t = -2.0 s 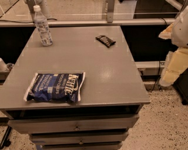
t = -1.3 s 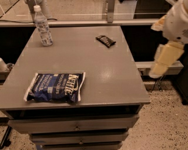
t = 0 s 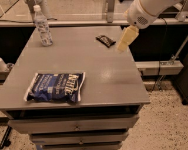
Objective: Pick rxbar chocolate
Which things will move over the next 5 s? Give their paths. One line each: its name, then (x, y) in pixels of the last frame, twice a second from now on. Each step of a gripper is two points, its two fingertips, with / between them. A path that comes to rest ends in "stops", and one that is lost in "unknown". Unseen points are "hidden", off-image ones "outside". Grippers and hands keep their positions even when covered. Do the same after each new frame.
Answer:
robot gripper: (119, 52)/(123, 15) (114, 48)/(124, 21) (113, 50)/(125, 30) (109, 53)/(119, 34) (104, 54)/(112, 36) (104, 52)/(111, 37) (106, 50)/(110, 40) (106, 49)/(109, 42) stops

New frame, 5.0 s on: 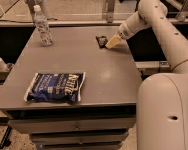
robot gripper: (107, 47)/(109, 43) (107, 47)/(109, 43) (107, 47)/(109, 43) (107, 47)/(109, 42) (107, 47)/(109, 42) (107, 48)/(110, 41) (107, 52)/(115, 35) (103, 51)/(113, 33) (103, 48)/(110, 35) (105, 44)/(108, 39) (108, 43)/(109, 40)

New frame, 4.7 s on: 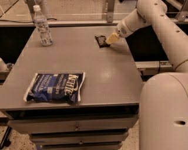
robot gripper: (107, 42)/(108, 40) (109, 43)/(109, 40) (110, 41)/(110, 39) (111, 38)/(110, 35) (109, 34)/(108, 31) (109, 39)/(108, 36) (105, 44)/(109, 36) (101, 47)/(111, 32) (102, 48)/(110, 34) (103, 47)/(107, 40) (104, 47)/(106, 42)

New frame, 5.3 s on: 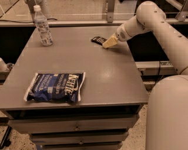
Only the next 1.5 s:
black chocolate rxbar: (102, 41) (102, 39) (101, 33) (100, 27)
robot gripper: (104, 47)/(106, 42) (105, 44)/(107, 40) (105, 38)/(107, 33) (105, 32)/(107, 28)

